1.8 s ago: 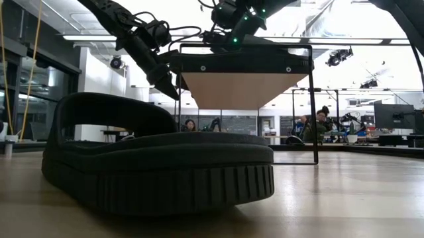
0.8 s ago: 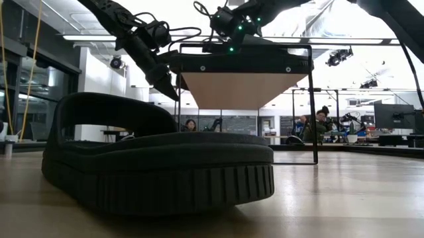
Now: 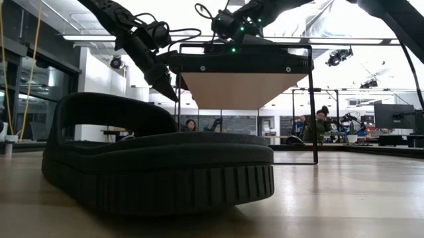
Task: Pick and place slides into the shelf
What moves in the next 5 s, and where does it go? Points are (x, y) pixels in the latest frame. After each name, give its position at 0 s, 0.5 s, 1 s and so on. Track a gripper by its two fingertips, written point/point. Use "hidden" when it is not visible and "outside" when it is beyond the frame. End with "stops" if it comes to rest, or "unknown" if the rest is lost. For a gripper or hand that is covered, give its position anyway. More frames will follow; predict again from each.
robot's left gripper: (177, 102)/(177, 102) (178, 102)/(177, 102) (178, 102)/(177, 102) (177, 102)/(177, 102) (177, 102)/(177, 102) (177, 102)/(176, 103) (177, 102)/(176, 103) (176, 103)/(176, 103) (176, 102)/(175, 103) (176, 73)/(173, 70) (172, 55)/(172, 48)
robot's right gripper: (209, 91)/(213, 90) (205, 88)/(209, 89) (211, 92)/(216, 90) (206, 89)/(211, 87) (223, 73)/(227, 73) (239, 82)/(242, 81) (246, 85)/(249, 83) (244, 84)/(248, 82) (242, 84)/(246, 81) (235, 72)/(239, 71) (206, 15)/(208, 25)

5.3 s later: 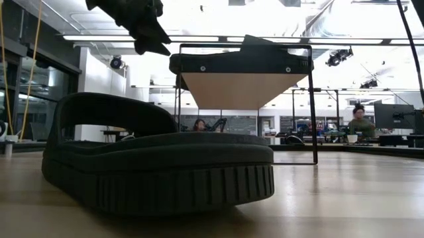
black slide sandal: (156, 157) (156, 157) (156, 157) (156, 157) (156, 157) (144, 158) (127, 131) (147, 54) (151, 11) hidden (223, 8)
robot's left gripper: (170, 55)/(170, 45) (169, 49)/(167, 36) (166, 49)/(163, 33) (166, 49)/(163, 33) (167, 49)/(163, 33) (167, 49)/(163, 34) (166, 49)/(163, 34) (166, 50)/(163, 36) (166, 50)/(163, 36) (175, 44)/(171, 34) (183, 6)/(181, 4)
robot's right gripper: outside outside/(203, 1) (194, 40)/(198, 40) (178, 62)/(183, 55) (172, 67)/(174, 61) (129, 128)/(141, 105) (106, 117)/(110, 111) (127, 78)/(127, 78) outside outside outside

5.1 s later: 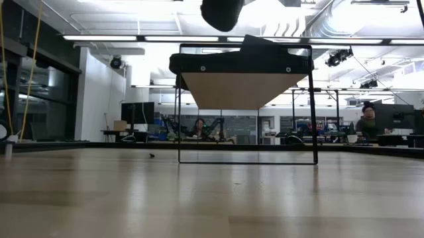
black slide sandal: (223, 8) (224, 15) (224, 20) (222, 22) (222, 22) (221, 22) (219, 22) (219, 22) (219, 22) (217, 22) (204, 21)
robot's left gripper: (183, 0)/(181, 0) outside/(182, 2) outside outside outside outside (215, 6)/(213, 11) (206, 14)/(204, 20) (209, 11)/(207, 18) (207, 14)/(206, 17) (200, 18)/(199, 19)
robot's right gripper: outside (240, 30)/(240, 30) (233, 45)/(233, 45) (232, 45)/(232, 45) (231, 43)/(231, 43) (231, 43)/(231, 43) (230, 43)/(230, 43) (229, 41)/(229, 41) (229, 41)/(229, 41) (229, 41)/(229, 41) (227, 37)/(228, 38)

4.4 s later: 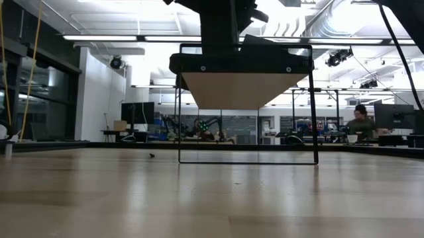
black slide sandal: (219, 22) (207, 21) (194, 20) hidden hidden hidden hidden hidden hidden hidden hidden
robot's left gripper: (208, 12)/(207, 17) (202, 18)/(202, 19) (185, 20)/(184, 21) outside outside outside outside outside outside outside outside
robot's right gripper: (229, 41)/(229, 41) (228, 39)/(229, 39) (219, 14)/(227, 20) outside outside outside outside outside outside outside outside

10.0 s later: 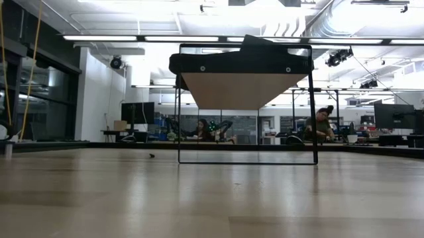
black slide sandal: hidden hidden hidden hidden hidden hidden (207, 7) (215, 29) (223, 50) (231, 67) (237, 66)
robot's left gripper: outside outside outside outside outside outside (169, 3)/outside (186, 29)/(187, 26) (197, 67)/(198, 64) (201, 78)/(202, 75) (209, 81)/(209, 78)

